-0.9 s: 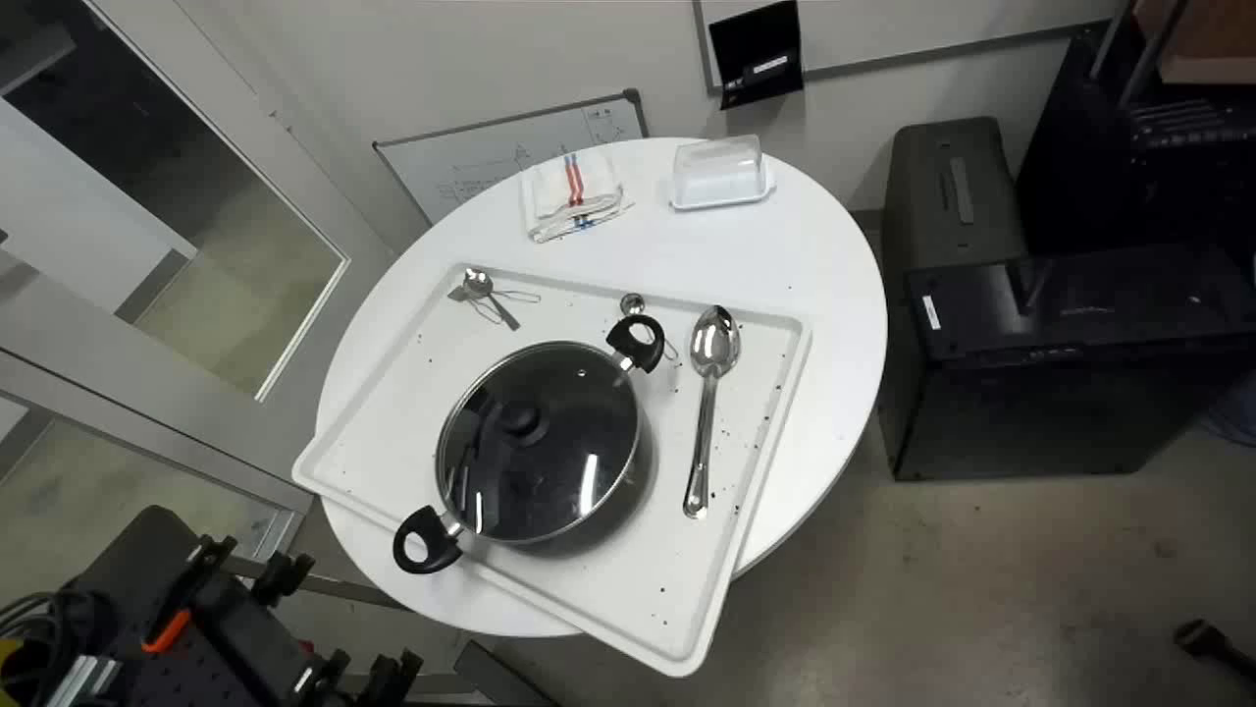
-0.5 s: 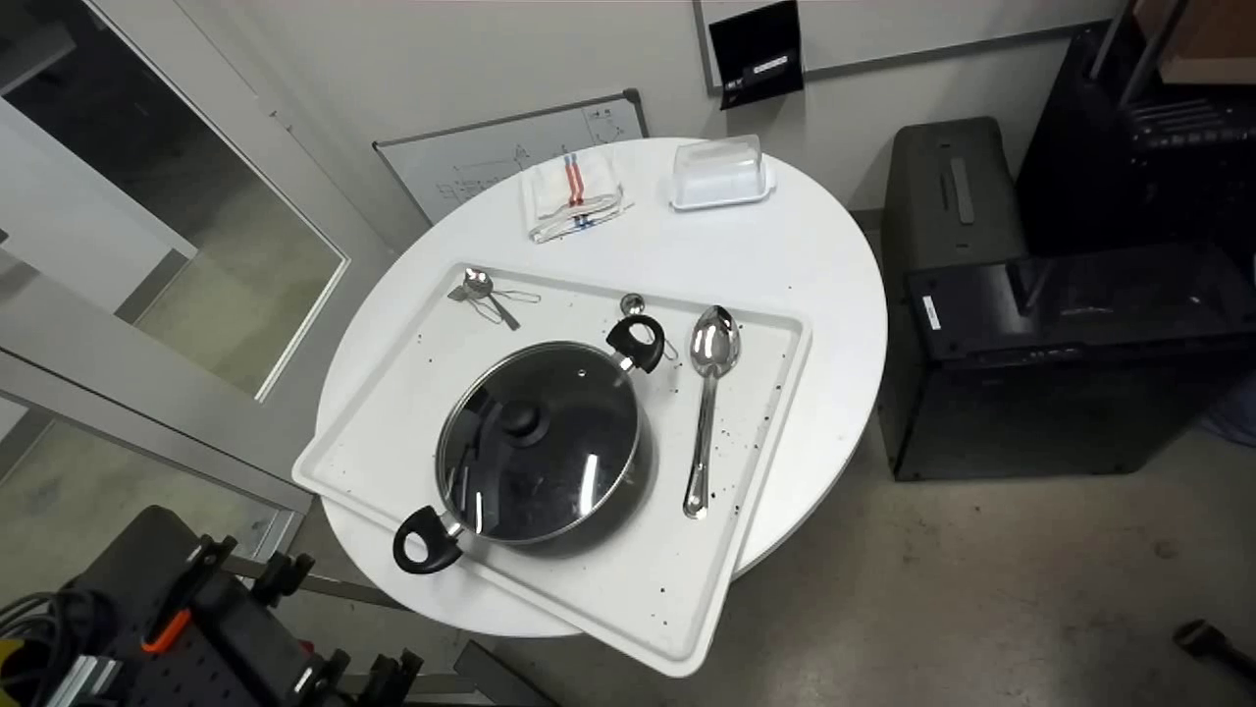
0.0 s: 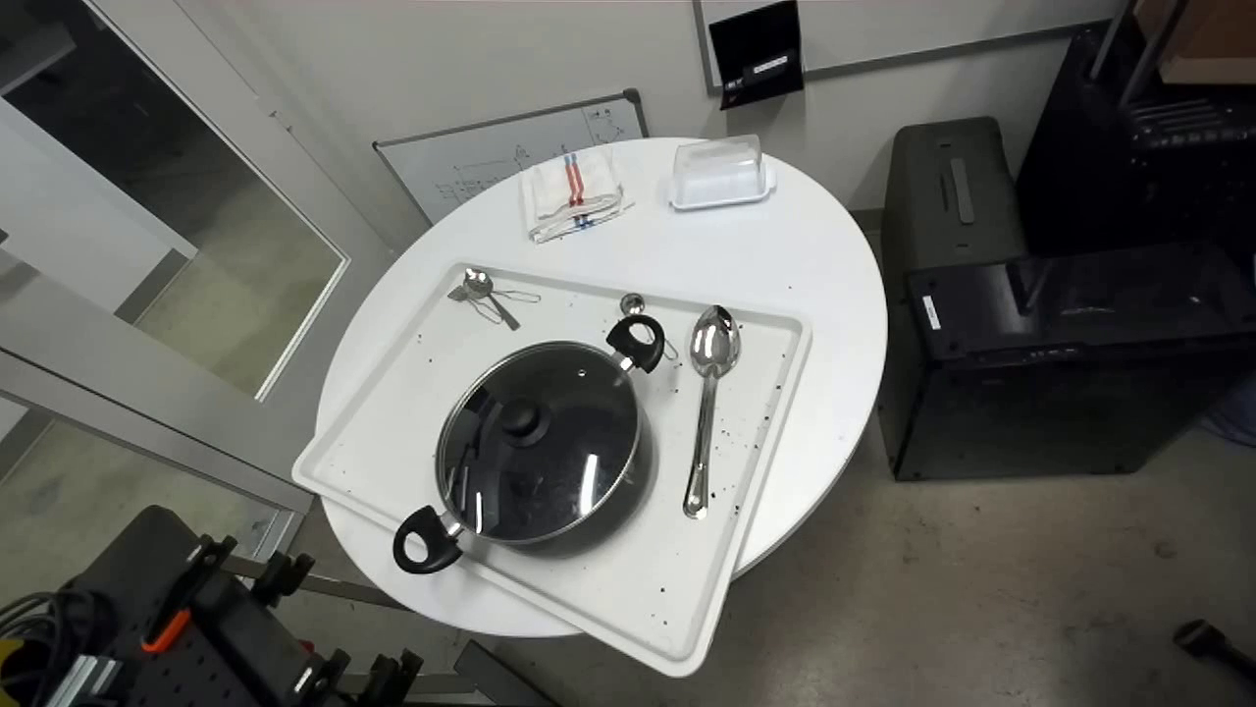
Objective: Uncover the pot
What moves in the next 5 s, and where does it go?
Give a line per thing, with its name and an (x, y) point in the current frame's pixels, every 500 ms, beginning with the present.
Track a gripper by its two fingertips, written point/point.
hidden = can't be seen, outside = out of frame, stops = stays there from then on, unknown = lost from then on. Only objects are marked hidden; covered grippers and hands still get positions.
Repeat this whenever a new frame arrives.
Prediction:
gripper: outside outside (100, 299)/(105, 239) (286, 372)/(276, 310) (404, 416)/(378, 362) (494, 415)/(454, 370) (531, 418)/(489, 381) (540, 436)/(498, 402) (539, 439)/(508, 414) (538, 427)/(515, 410) (538, 429)/(514, 411)

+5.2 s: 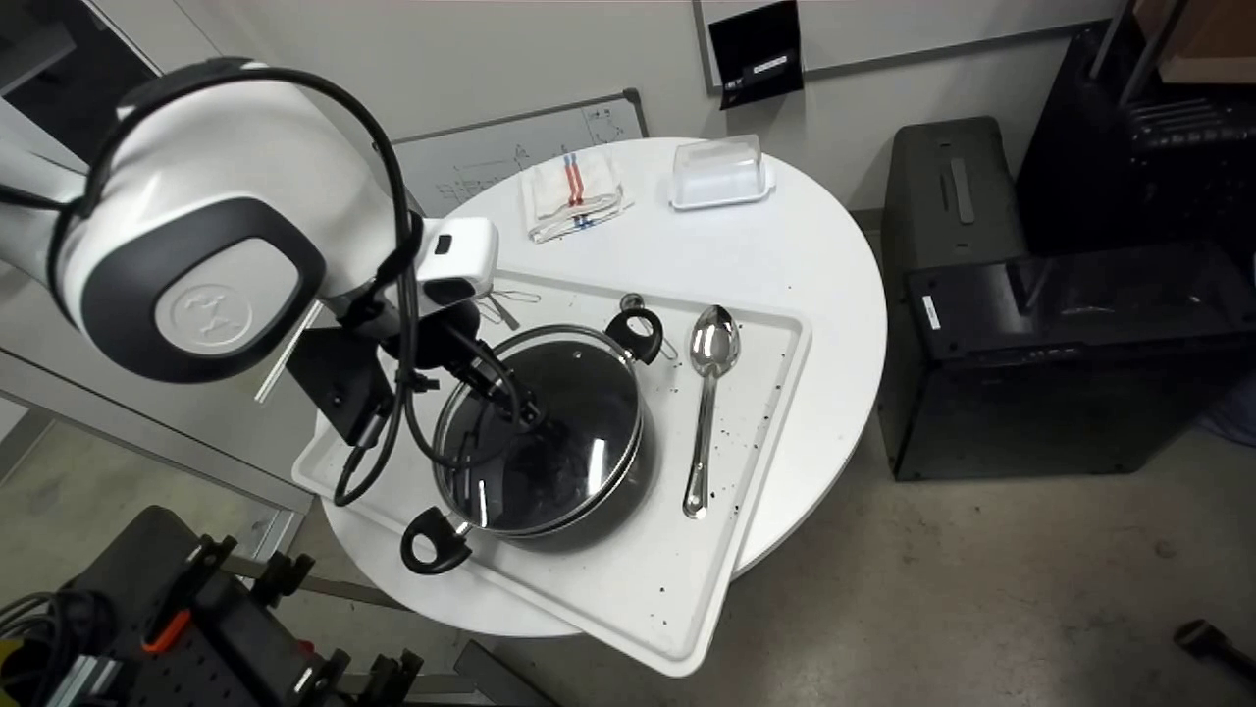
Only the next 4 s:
glass lid with black knob: (536, 428) (503, 401) (445, 376) (401, 366) (398, 374) (427, 398) (441, 408) stops
gripper: (532, 421)/(507, 403) (499, 392)/(473, 377) (443, 364)/(417, 357) (390, 348)/(367, 346) (389, 359)/(367, 360) (426, 392)/(405, 391) (437, 394)/(417, 391) (445, 402)/(411, 396) (436, 407)/(395, 399)

